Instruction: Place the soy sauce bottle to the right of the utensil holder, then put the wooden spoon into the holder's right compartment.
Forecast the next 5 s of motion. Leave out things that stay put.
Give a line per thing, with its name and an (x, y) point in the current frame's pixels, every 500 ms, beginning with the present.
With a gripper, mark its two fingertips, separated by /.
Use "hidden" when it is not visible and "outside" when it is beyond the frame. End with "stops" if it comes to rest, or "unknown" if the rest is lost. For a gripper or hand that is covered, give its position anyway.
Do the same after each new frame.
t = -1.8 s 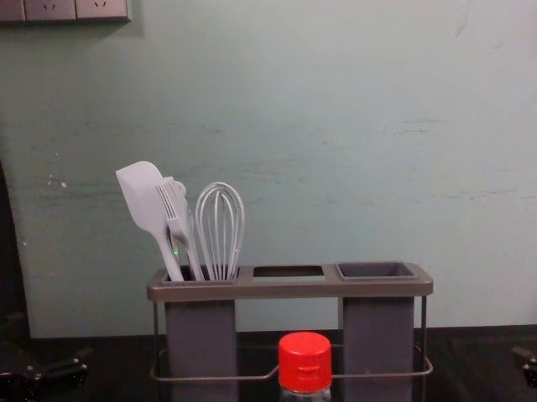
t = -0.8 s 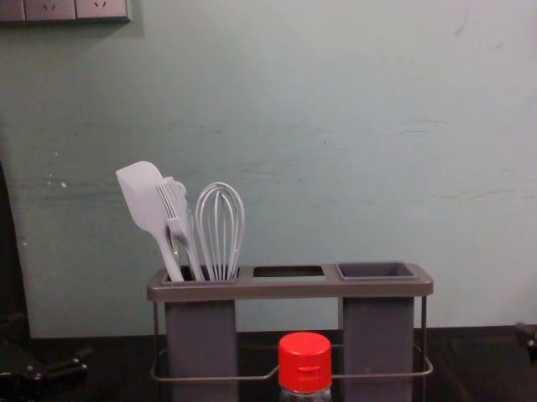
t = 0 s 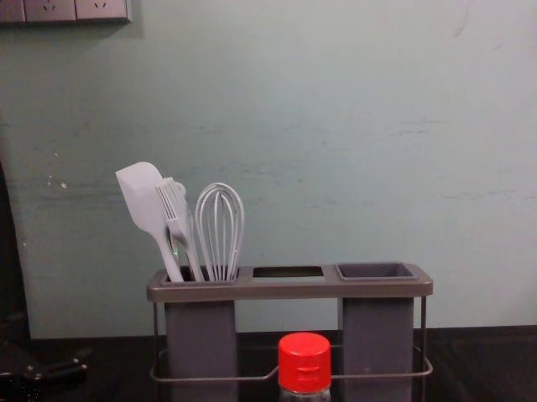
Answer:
soy sauce bottle with red cap: (305, 370) (305, 370) (305, 370) (305, 370) (305, 370) (304, 371) (305, 370) (340, 356) (456, 344) (517, 339) (510, 334)
robot's right gripper: outside outside/(475, 334) outside/(391, 353) outside/(335, 341) outside/(312, 342) (282, 397)/(307, 349) (291, 384)/(305, 358) (315, 343)/(328, 320) (466, 303)/(472, 284) outside (511, 262)/(523, 250)

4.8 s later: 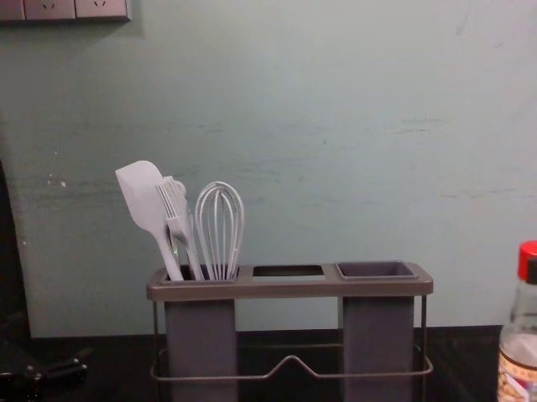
soy sauce bottle with red cap: (522, 335) (497, 332) (480, 332) (475, 335) (472, 337) stops
robot's right gripper: (533, 271)/outside (489, 264)/(502, 252) (477, 272)/(490, 262) (468, 277)/(481, 267) (466, 282)/(480, 272) (459, 286)/(484, 269) (456, 290)/(491, 266) (467, 267)/(502, 245) (496, 237)/(527, 212) outside/(504, 387) outside

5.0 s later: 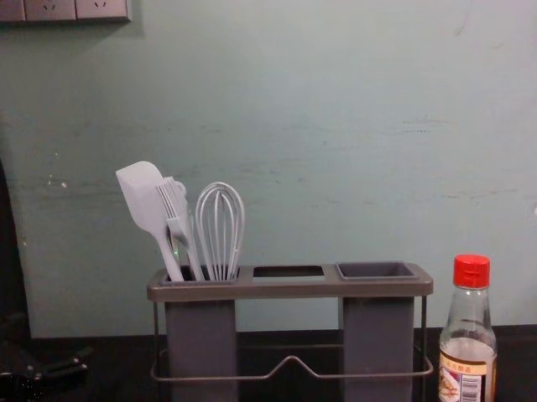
wooden spoon: hidden hidden hidden hidden hidden hidden hidden hidden (466, 278) (437, 197) (387, 128)
robot's right gripper: outside outside outside outside outside outside outside outside (389, 250)/(430, 223) (364, 134)/(415, 115) (325, 66)/(381, 48)

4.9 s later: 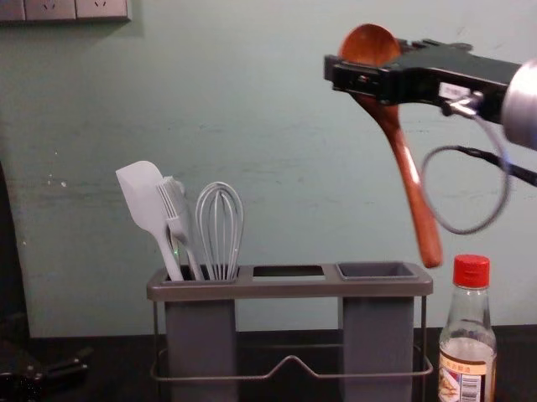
wooden spoon: (391, 130) (360, 120) (340, 136) (339, 144) (341, 139) (339, 142) (344, 164) (350, 199) (354, 229) (356, 248) (357, 261)
robot's right gripper: (329, 68)/(385, 49) (307, 61)/(361, 44) (290, 81)/(343, 64) (289, 93)/(342, 76) (291, 80)/(344, 63) (286, 83)/(339, 66) (290, 106)/(343, 89) (296, 141)/(348, 123) (299, 173)/(350, 154) (302, 200)/(353, 181) (304, 212)/(357, 192)

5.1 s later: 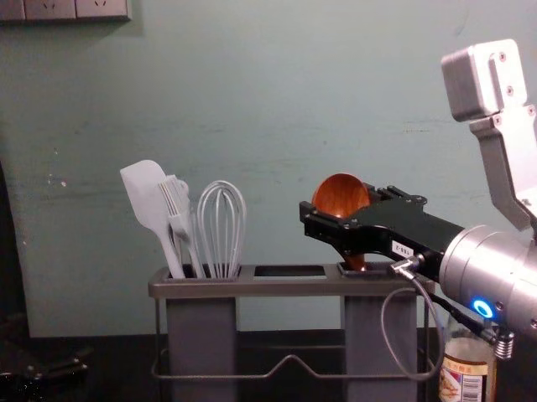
wooden spoon: (357, 263) (362, 264) (362, 271) (357, 275) stops
robot's right gripper: (305, 212)/(357, 192) (310, 211)/(364, 191) (313, 218)/(366, 199) (307, 220)/(371, 197) (307, 219)/(371, 195) (309, 163)/(375, 139) (357, 148)/(420, 125) (441, 193)/(498, 167) (481, 299)/(533, 274) (490, 374)/outside (477, 383)/(530, 357)

